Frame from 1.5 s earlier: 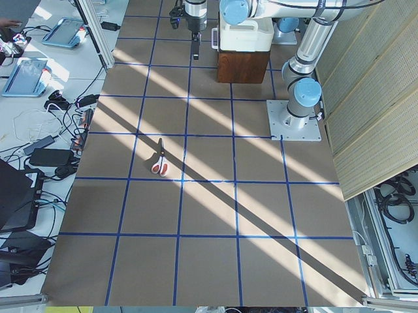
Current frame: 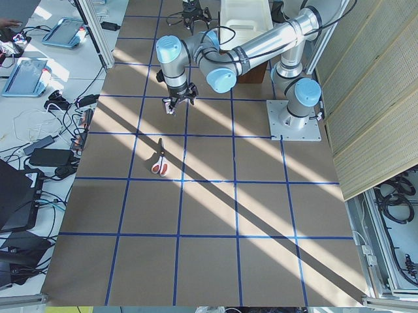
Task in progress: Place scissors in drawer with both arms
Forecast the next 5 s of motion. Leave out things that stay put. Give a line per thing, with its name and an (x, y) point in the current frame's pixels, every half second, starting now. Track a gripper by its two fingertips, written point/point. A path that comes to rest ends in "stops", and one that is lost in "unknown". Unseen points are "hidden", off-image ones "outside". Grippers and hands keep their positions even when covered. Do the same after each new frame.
red and white handled scissors: (160, 160) (160, 160) (160, 160) (160, 160) (160, 160) (160, 160) (160, 160) (160, 160) (160, 160) (161, 155) (161, 149)
wooden drawer with white handle: (234, 41) (234, 41) (234, 41) (234, 41) (233, 41) (229, 41) (221, 41) (211, 42) (206, 42) stops
robot's left gripper: (175, 116)/(192, 106) (163, 134)/(182, 130) (158, 146)/(178, 144) (155, 151)/(174, 150) (153, 153)/(172, 153) (152, 156)/(170, 156) (153, 157)/(171, 157) (155, 157)/(172, 156) (158, 158)/(171, 158) (161, 157)/(167, 157) (161, 145)/(167, 145)
robot's right gripper: (209, 31)/(194, 35) (212, 35)/(198, 41) (214, 38)/(200, 43) (216, 40)/(203, 46) (215, 42)/(204, 47) (211, 42)/(203, 46) (202, 44)/(193, 47) (193, 43)/(184, 46) (188, 44)/(180, 46) (185, 44)/(177, 46) (183, 39)/(170, 42)

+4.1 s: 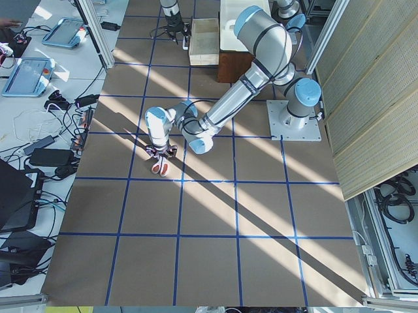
red and white handled scissors: (160, 160) (161, 154) (161, 147) (165, 117) (173, 91) (182, 66) (191, 48) (201, 41) (202, 44) (204, 47) (205, 49)
robot's left gripper: (159, 158)/(170, 158) (161, 156)/(167, 157) (161, 143)/(167, 143) (163, 114)/(170, 114) (169, 83)/(175, 83) (177, 61)/(183, 61) (188, 46)/(194, 45) (198, 41)/(203, 40) (203, 41)/(208, 40) (203, 45)/(208, 44) (203, 46)/(209, 45)
robot's right gripper: (188, 44)/(180, 46) (185, 44)/(177, 46) (182, 38)/(169, 40) (182, 21)/(166, 19) (197, 1)/outside outside outside stops

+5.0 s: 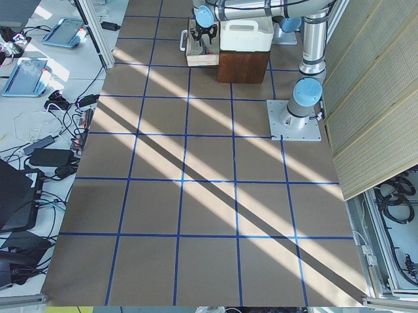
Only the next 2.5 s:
robot's left gripper: (203, 46)/(209, 45) (199, 41)/(214, 37) (198, 36)/(211, 29) (193, 42)/(203, 32) (191, 49)/(197, 36) (192, 54)/(195, 41)

